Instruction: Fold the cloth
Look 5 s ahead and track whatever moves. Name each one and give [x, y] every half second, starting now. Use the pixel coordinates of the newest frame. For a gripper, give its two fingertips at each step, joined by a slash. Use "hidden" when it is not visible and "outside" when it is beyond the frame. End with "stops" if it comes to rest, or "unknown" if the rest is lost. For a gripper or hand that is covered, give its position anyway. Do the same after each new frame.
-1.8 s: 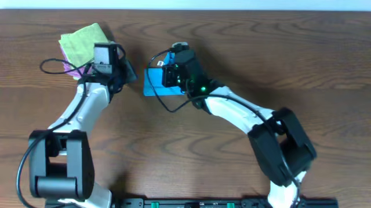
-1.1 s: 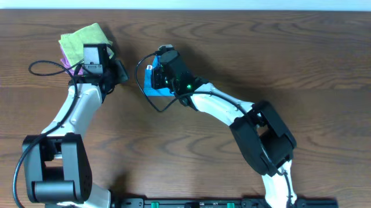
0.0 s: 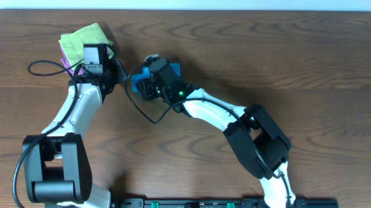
blue cloth: [157, 81] [157, 81] [157, 82] [158, 82] [158, 82] [158, 82] [161, 78] [166, 72] [167, 70] [164, 66] [147, 46]
robot's left gripper: [117, 71]/[118, 71] [107, 70]/[108, 69] [102, 80]/[123, 68] [117, 91]/[134, 75] [138, 103]/[152, 85] [151, 101]/[164, 83] [153, 93]/[161, 82] [156, 83]/[162, 77] [162, 75]/[162, 75] [159, 74]/[159, 73] [148, 46]/[148, 46]
robot's right gripper: [136, 86]/[148, 82] [136, 83]/[151, 78] [180, 63]/[207, 61] [231, 78]/[261, 80] [255, 110]/[281, 116] stops

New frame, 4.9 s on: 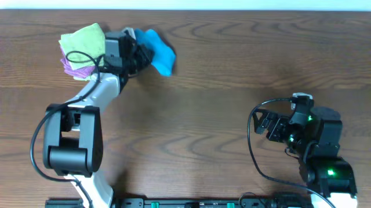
blue cloth: [153, 51] [125, 24] [110, 23] [95, 22] [94, 30] [90, 37] [87, 39] [85, 40] stops
robot's left gripper: [151, 51]/[152, 51] [121, 24]/[122, 24] [88, 24]/[89, 23] [88, 19]/[88, 19] [91, 33]/[92, 32] [82, 42]/[83, 42] [72, 47]/[76, 44] [61, 53]/[81, 40] [57, 59]/[78, 45] [56, 67]/[79, 53] [93, 59]/[121, 52]

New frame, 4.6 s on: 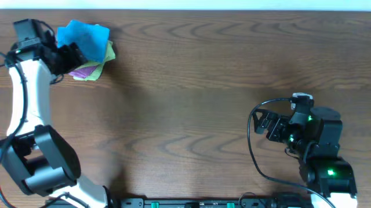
robot's left gripper: [62, 70]/[85, 57] [96, 57]/[123, 51] [101, 60]/[131, 57] [91, 81]/[124, 79] [93, 125]/[124, 127] [92, 138]/[122, 138] [92, 140]/[122, 140] [91, 144]/[119, 142] stops
robot's right gripper: [254, 110]/[279, 116] [254, 110]/[279, 116] [254, 110]/[279, 116] [254, 110]/[279, 116] [254, 110]/[279, 116] [253, 110]/[279, 116] [253, 110]/[279, 116] [253, 110]/[279, 116] [253, 110]/[279, 116] [264, 126]/[294, 130] [262, 136]/[292, 139]

